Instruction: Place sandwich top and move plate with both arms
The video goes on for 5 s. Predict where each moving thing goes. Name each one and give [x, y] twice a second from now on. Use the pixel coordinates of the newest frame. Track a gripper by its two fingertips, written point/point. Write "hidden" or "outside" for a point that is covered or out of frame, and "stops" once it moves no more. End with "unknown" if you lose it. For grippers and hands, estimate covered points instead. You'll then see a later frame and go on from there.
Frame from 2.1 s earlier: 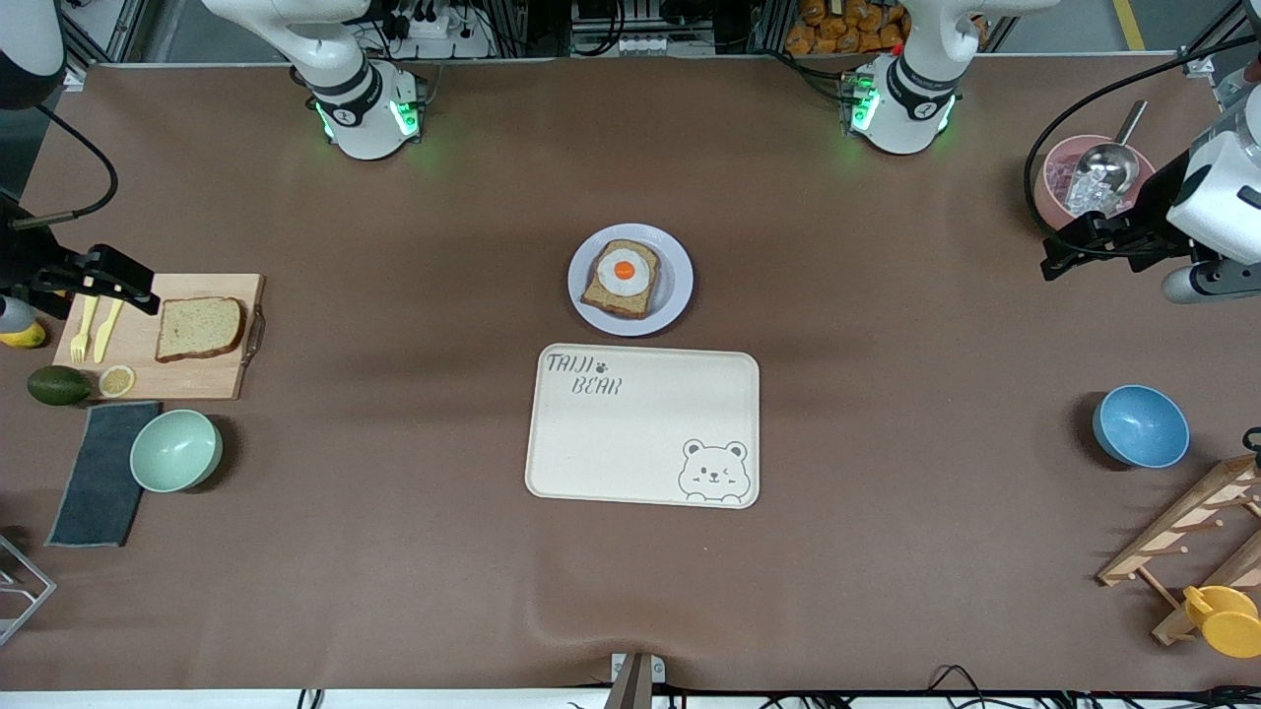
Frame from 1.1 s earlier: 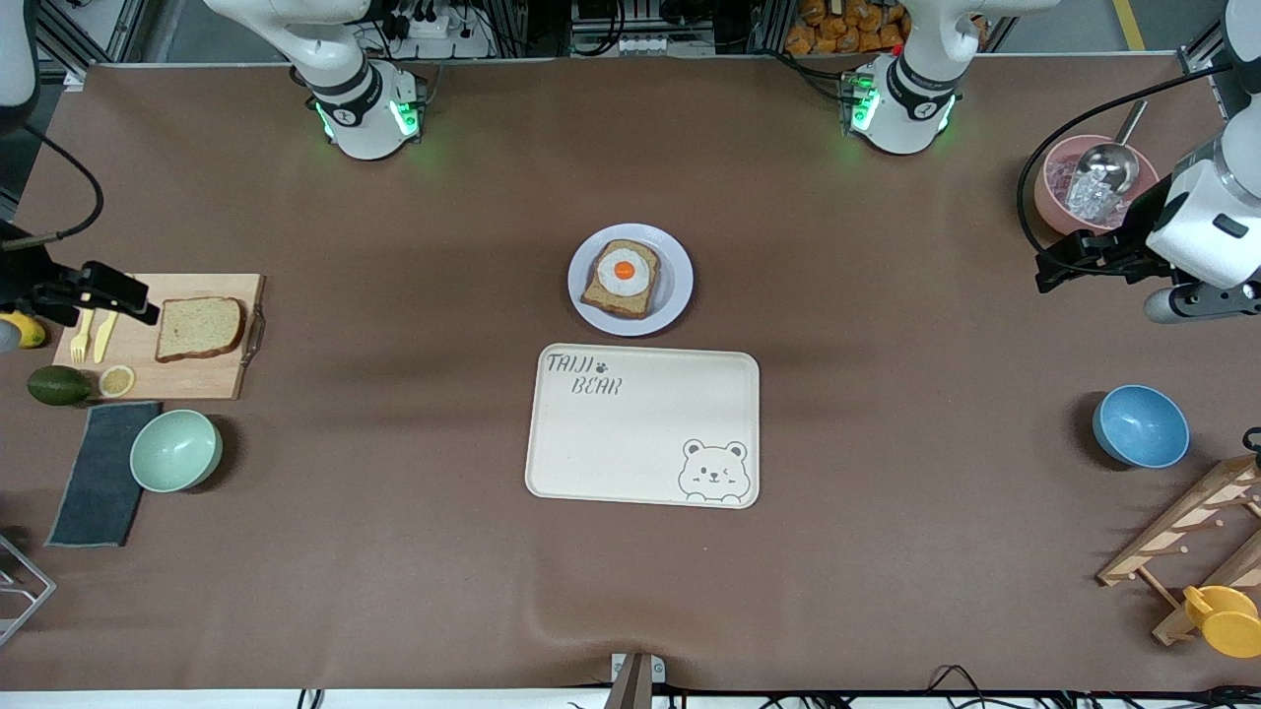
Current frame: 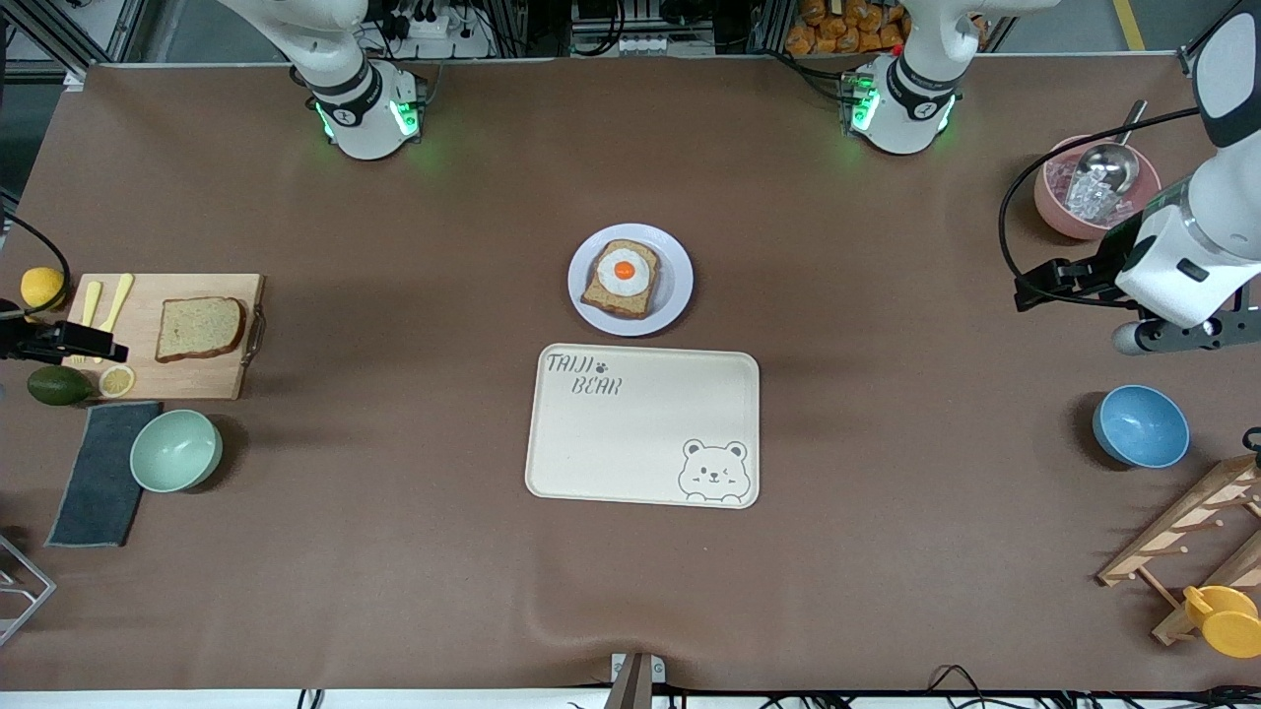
plain bread slice: [199, 329] [199, 329] [199, 329] [199, 329] [199, 329] [199, 329] [199, 329] [199, 329] [202, 327] [207, 324] [226, 332]
robot's left gripper: [1021, 304]/[1096, 296] [1008, 317]/[1081, 310] [1002, 324]/[1074, 318] stops
robot's right gripper: [64, 358]/[123, 355] [75, 361]/[129, 353] [91, 346]/[137, 337] [107, 348]/[144, 339] [130, 347]/[158, 340] [140, 343]/[162, 336] [146, 339]/[165, 333] [162, 339]/[178, 334] [169, 337]/[174, 335] [180, 331]/[182, 329] [188, 341]/[190, 340]

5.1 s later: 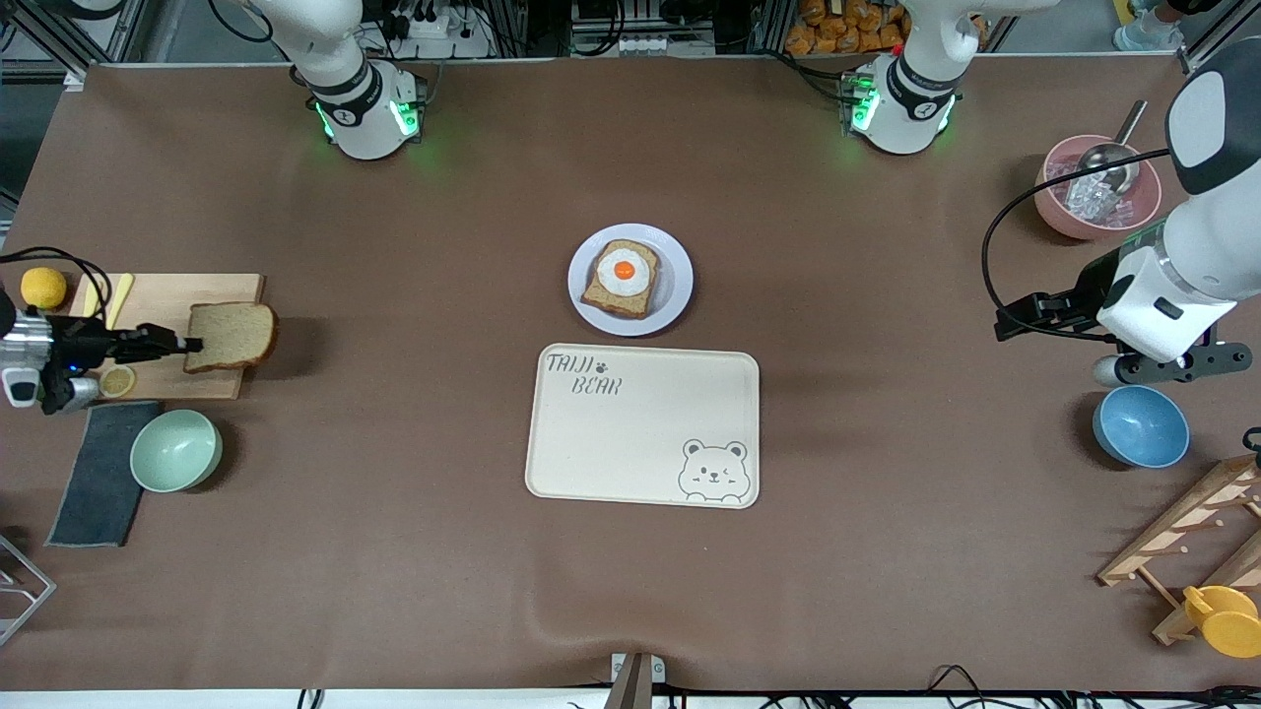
plain bread slice: [231, 335] [304, 349] [377, 359] [447, 362] [505, 346] [558, 324] [602, 301] [621, 283] [620, 280] stops
robot's right gripper: [199, 346]/[201, 345] [266, 368]/[269, 366] [341, 373]/[344, 371] [411, 371]/[415, 370] [483, 354]/[487, 353] [524, 329]/[528, 329] [565, 305]/[569, 304] [589, 284]/[593, 284] [586, 277]/[590, 276] stops

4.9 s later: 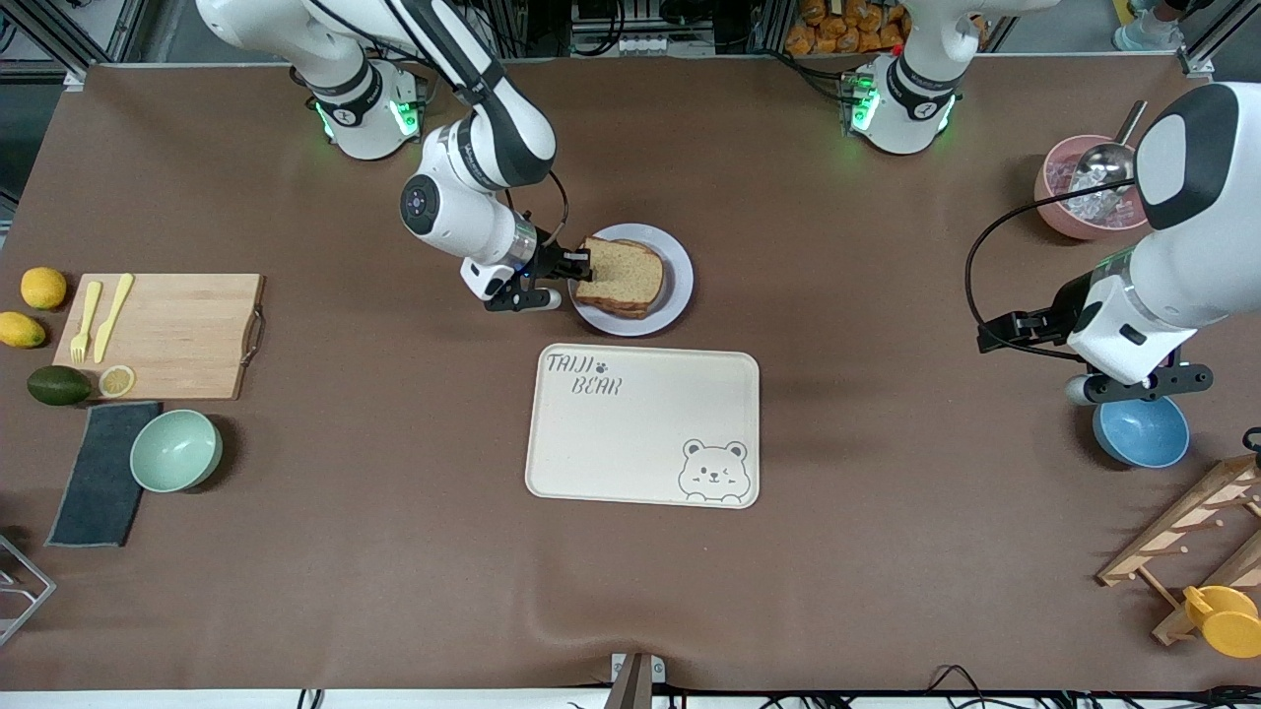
robot's left gripper: [983, 346]/[1050, 338] [982, 346]/[1049, 338] [980, 347]/[1046, 339] [974, 347]/[1040, 340] [944, 342]/[1002, 335] [894, 331]/[939, 320] [833, 333]/[872, 321] [762, 322]/[797, 318] [733, 303]/[758, 310] [716, 304]/[732, 316] [693, 297]/[706, 309]
robot's right gripper: [585, 275]/[589, 274] [594, 270]/[598, 270] [580, 274]/[606, 271] [573, 282]/[605, 279] [515, 310]/[546, 309] [364, 345]/[401, 344] [252, 367]/[290, 361] [151, 376]/[212, 365] [80, 370]/[152, 361] [64, 354]/[140, 342] [40, 327]/[122, 316]

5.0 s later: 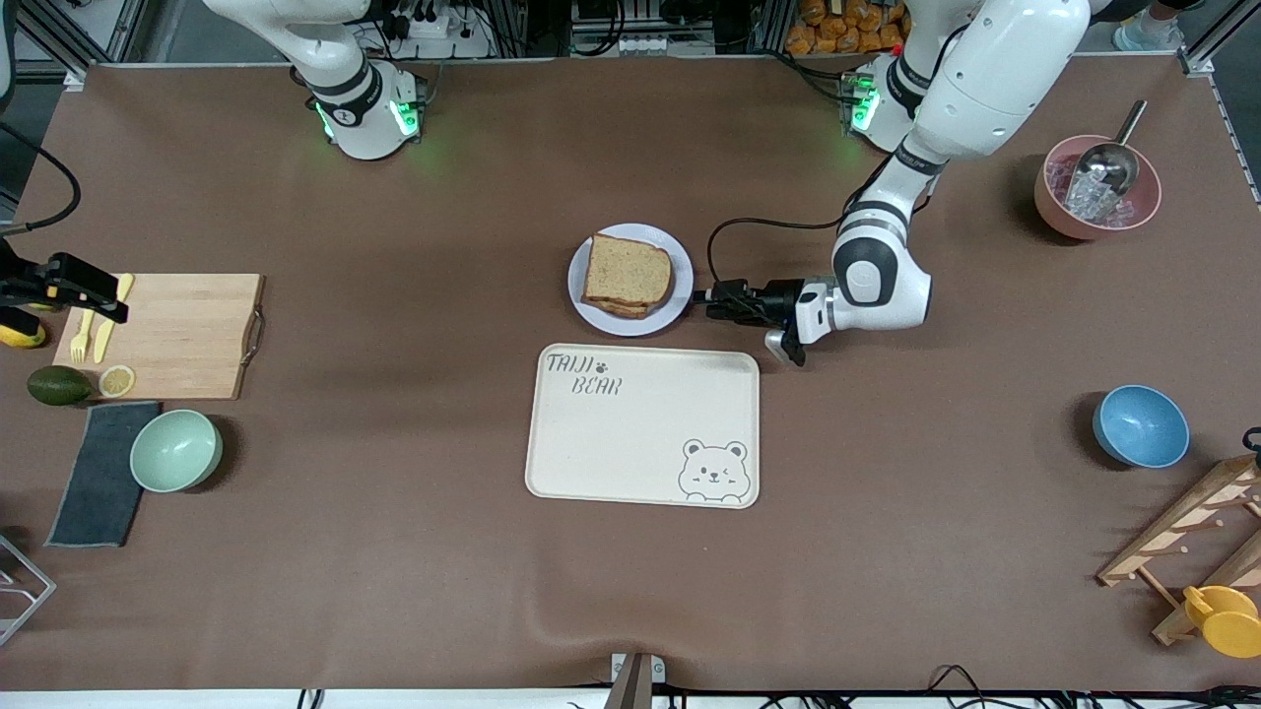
plain bread slice: [628, 272] [628, 272] [628, 272] [628, 272] [626, 272] [623, 273] [621, 283] [621, 309] [621, 335] [638, 383] [654, 425]
round white plate: [630, 280] [630, 280] [630, 280] [630, 280] [629, 280] [626, 280] [624, 288] [623, 312] [623, 337] [642, 383] [657, 423]
bread slice with fried egg: [621, 280] [621, 280] [621, 280] [621, 280] [619, 280] [618, 281] [617, 290] [617, 313] [617, 337] [637, 384] [654, 425]
robot's left gripper: [694, 297]/[706, 309] [693, 299]/[703, 309] [685, 298]/[693, 307] [681, 296]/[687, 304] [677, 294]/[680, 299] [676, 296]/[676, 297] [668, 296]/[669, 297] [645, 294]/[646, 296] [683, 338]/[683, 339] [729, 408]/[729, 408] [712, 421]/[713, 421]

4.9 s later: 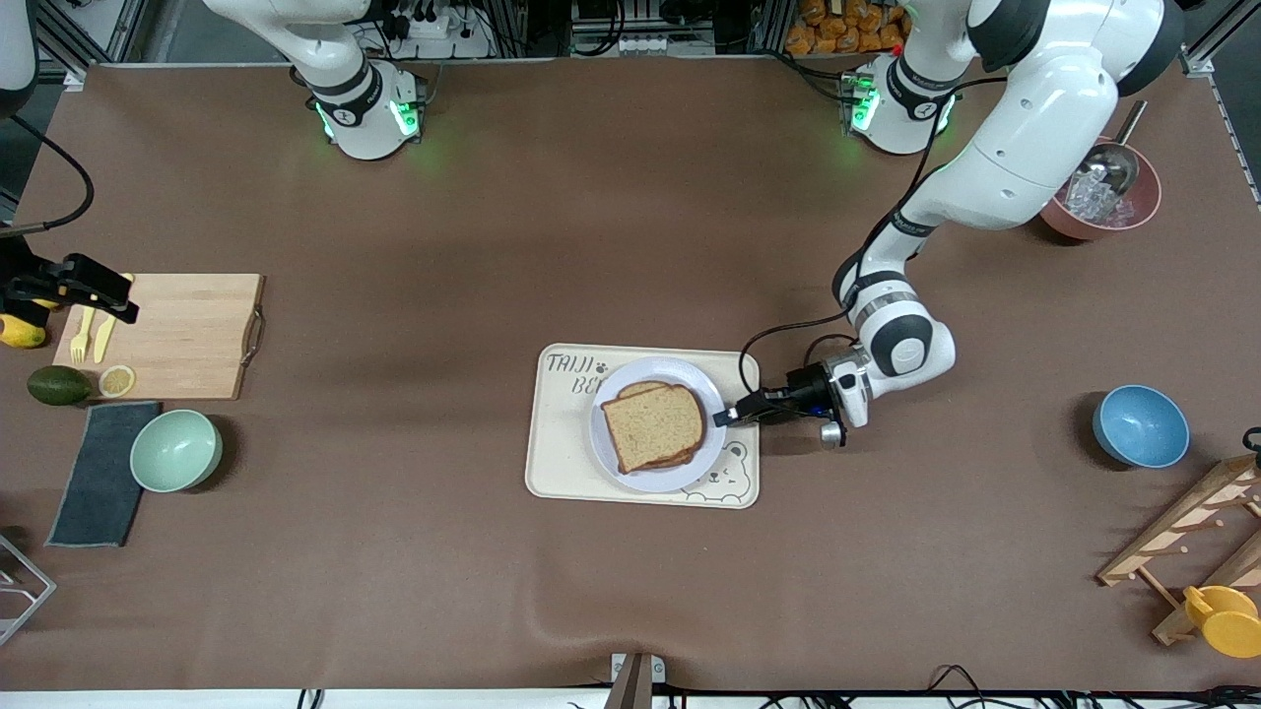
robot's left gripper: [716, 422]/[716, 422] [706, 421]/[709, 423] [723, 428]/[727, 429] [751, 422]/[764, 422] [768, 432]/[787, 430] [801, 425]/[829, 420] [865, 396]/[905, 394] [924, 374]/[982, 380] [960, 373]/[1031, 376] [994, 378]/[1068, 380] [1037, 329]/[1121, 327]

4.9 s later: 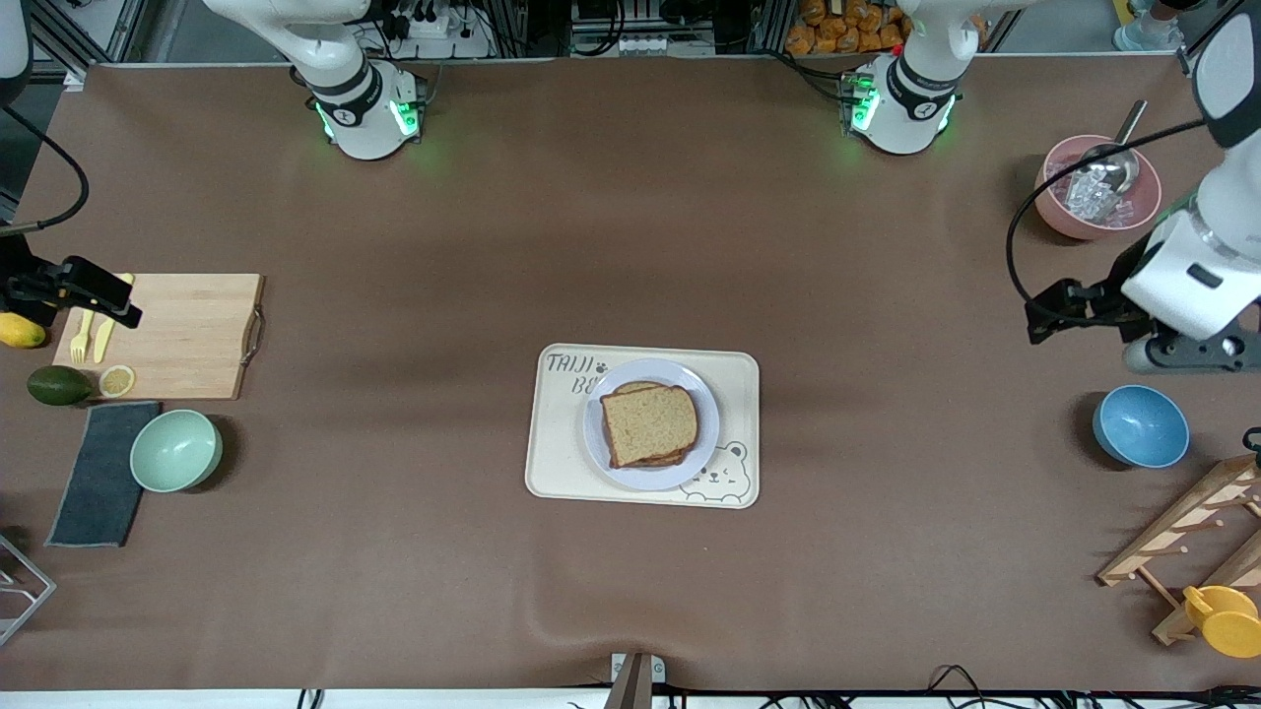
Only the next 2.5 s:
robot's left gripper: [1034, 337]/[1118, 335] [1066, 302]/[1146, 294] [1075, 294]/[1155, 285] [1075, 284]/[1157, 275] [1081, 266]/[1164, 257] [1067, 263]/[1152, 256]

